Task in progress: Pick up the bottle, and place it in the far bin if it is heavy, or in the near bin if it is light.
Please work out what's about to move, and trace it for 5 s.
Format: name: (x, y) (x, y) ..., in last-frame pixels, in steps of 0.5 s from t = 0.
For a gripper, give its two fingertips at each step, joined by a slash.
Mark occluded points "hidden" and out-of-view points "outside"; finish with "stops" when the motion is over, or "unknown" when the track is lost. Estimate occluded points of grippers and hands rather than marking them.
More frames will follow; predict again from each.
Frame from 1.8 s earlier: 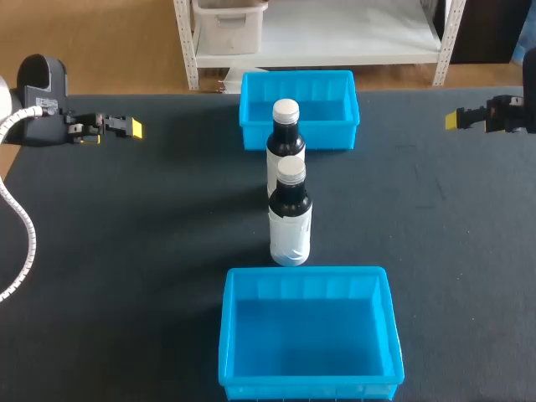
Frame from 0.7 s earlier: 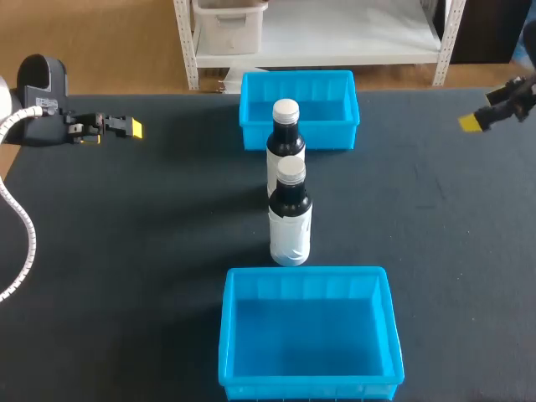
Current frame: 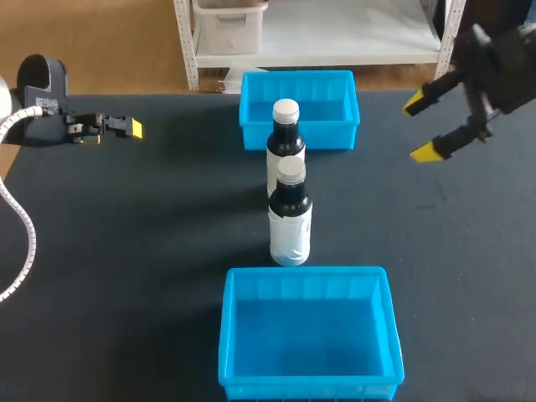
dark bottle with white label and cap: (291, 213) (291, 213) (291, 213) (291, 213) (291, 213) (291, 216) (295, 213) (312, 197) (348, 174) (390, 159) (422, 152)
robot's right gripper: (414, 155)/(407, 114) (358, 186)/(359, 143) (321, 204)/(319, 163) (297, 209)/(296, 170) (285, 217)/(284, 177) (285, 209)/(284, 187) (285, 204)/(284, 186) (306, 179)/(307, 161) (344, 152)/(347, 135) (387, 139)/(388, 121) (429, 134)/(424, 115)

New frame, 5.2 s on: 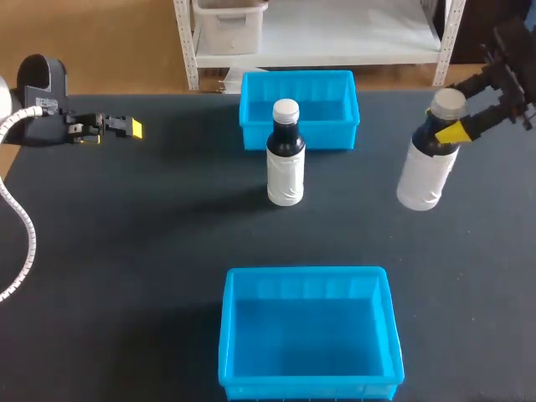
dark bottle with white label and cap: (432, 152) (407, 162) (333, 204) (284, 256) (265, 279) (268, 282) stops
robot's right gripper: (437, 137)/(428, 117) (414, 146)/(398, 125) (340, 189)/(319, 168) (286, 245)/(263, 225) (265, 268)/(244, 248) (270, 272)/(250, 253) (282, 279)/(251, 249) (323, 229)/(292, 191) (357, 154)/(347, 118) (318, 143)/(314, 110) (289, 147)/(287, 117)

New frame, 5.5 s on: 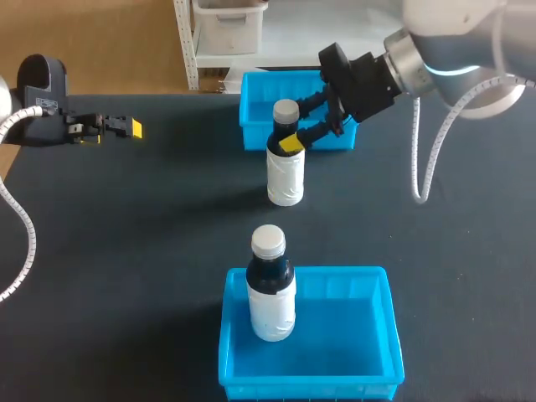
dark bottle with white label and cap: (286, 154) (295, 146) (305, 138) (339, 129) (384, 126) (408, 134) (406, 145) (393, 183) (373, 234) (360, 265) (349, 284)
robot's right gripper: (282, 147)/(282, 123) (278, 139)/(278, 125) (296, 122)/(297, 107) (331, 110)/(332, 95) (379, 107)/(381, 92) (410, 118)/(406, 99) (414, 128)/(404, 108) (405, 166)/(388, 144) (385, 218)/(363, 196) (370, 252)/(347, 230) (356, 272)/(335, 251)

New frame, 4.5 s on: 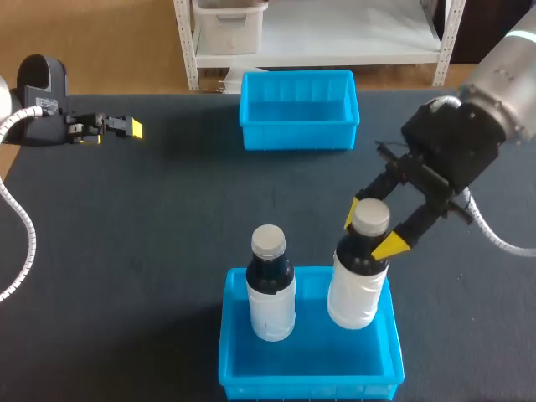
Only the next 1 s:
dark bottle with white label and cap: (360, 265) (349, 284) (345, 291)
robot's right gripper: (370, 252)/(347, 230) (356, 272)/(335, 251) (353, 279)/(331, 259)

